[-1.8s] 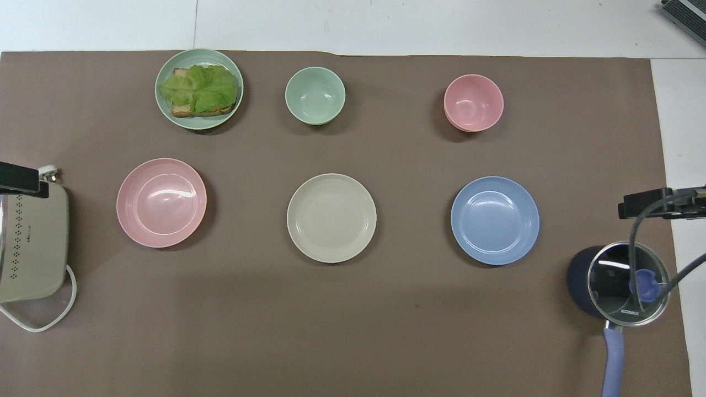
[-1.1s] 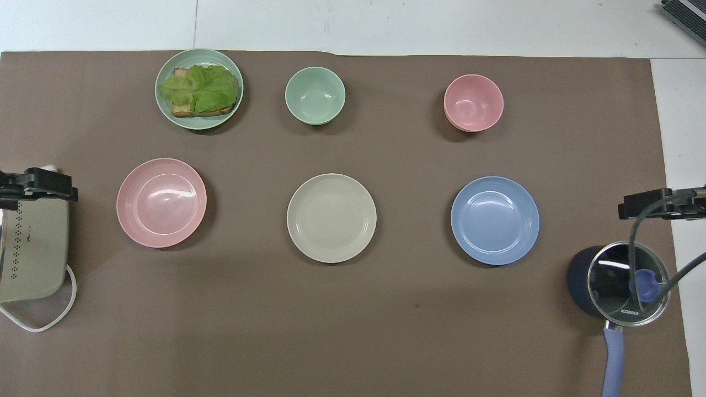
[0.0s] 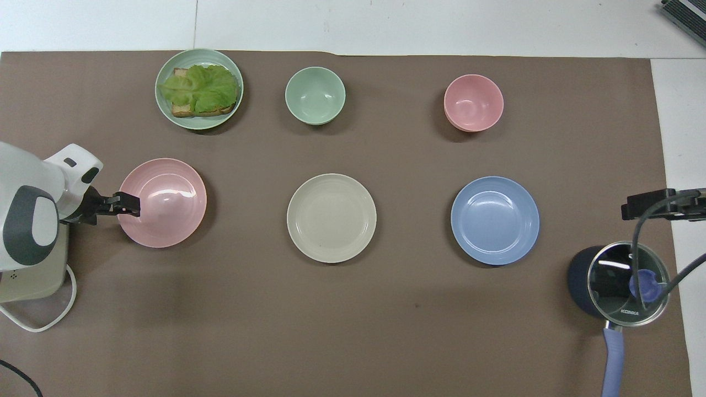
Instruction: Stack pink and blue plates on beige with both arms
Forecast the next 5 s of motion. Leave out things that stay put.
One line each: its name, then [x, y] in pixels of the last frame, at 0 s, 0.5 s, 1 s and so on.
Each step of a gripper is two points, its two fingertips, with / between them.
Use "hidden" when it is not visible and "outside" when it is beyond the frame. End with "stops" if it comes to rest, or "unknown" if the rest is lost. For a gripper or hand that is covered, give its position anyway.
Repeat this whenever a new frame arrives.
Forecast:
pink plate: [161, 202] [163, 202] [163, 202] [165, 211] [194, 208] [238, 195] [311, 201] [325, 211] [330, 216] stops
robot's left gripper: [138, 212]/[98, 220] [133, 221]/[116, 224] [130, 224]/[122, 226] [126, 225]/[125, 226] [120, 216]/[118, 217] [182, 207]/[180, 207] [271, 213]/[270, 214] [286, 223]/[284, 223] [293, 225]/[286, 227] [297, 208]/[259, 220] [181, 179]/[129, 190]
robot's right gripper: [690, 213]/[627, 212] [690, 214]/[627, 212] [690, 214]/[627, 212] [690, 214]/[627, 212] [690, 214]/[627, 212] [694, 216]/[631, 214] [693, 217]/[631, 215] [693, 217]/[631, 215] [695, 218]/[633, 215] [691, 218]/[631, 217] [627, 209]/[579, 211]

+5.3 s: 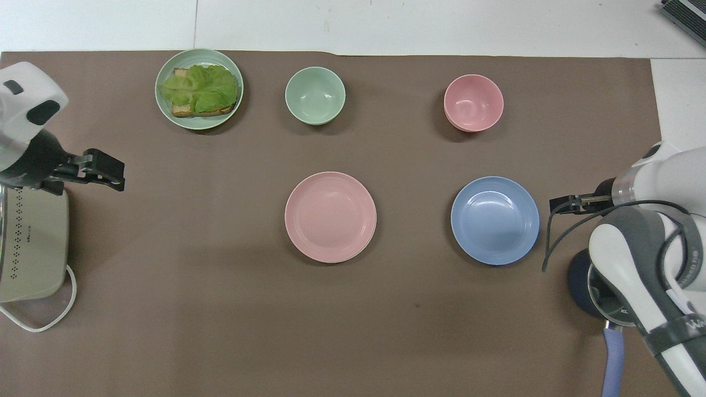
blue plate: [495, 221] [495, 221] [495, 221] [499, 217] [514, 209] [475, 209] [397, 216] [359, 221] [343, 224] stops
robot's left gripper: [125, 186]/[68, 191] [59, 188]/outside stops
robot's right gripper: [595, 207]/[553, 208] [558, 214]/[522, 216] [543, 217]/[527, 218] [543, 211]/[541, 211] [574, 199]/[572, 199] [528, 199]/[526, 199] [436, 212]/[434, 212] [397, 218]/[395, 218] [382, 221]/[380, 221] [393, 219]/[376, 219] [433, 189]/[393, 190]

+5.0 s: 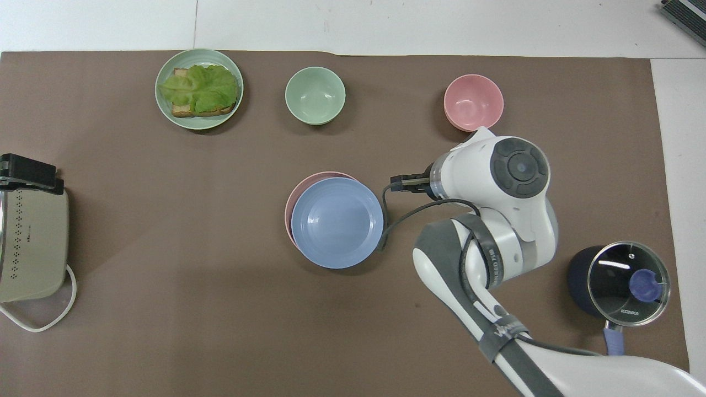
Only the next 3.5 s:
robot's right gripper: [443, 185]/[402, 186] [530, 177]/[484, 176] [621, 181]/[567, 176] [680, 187]/[619, 181] [696, 194]/[632, 191] [695, 204]/[631, 201] stops

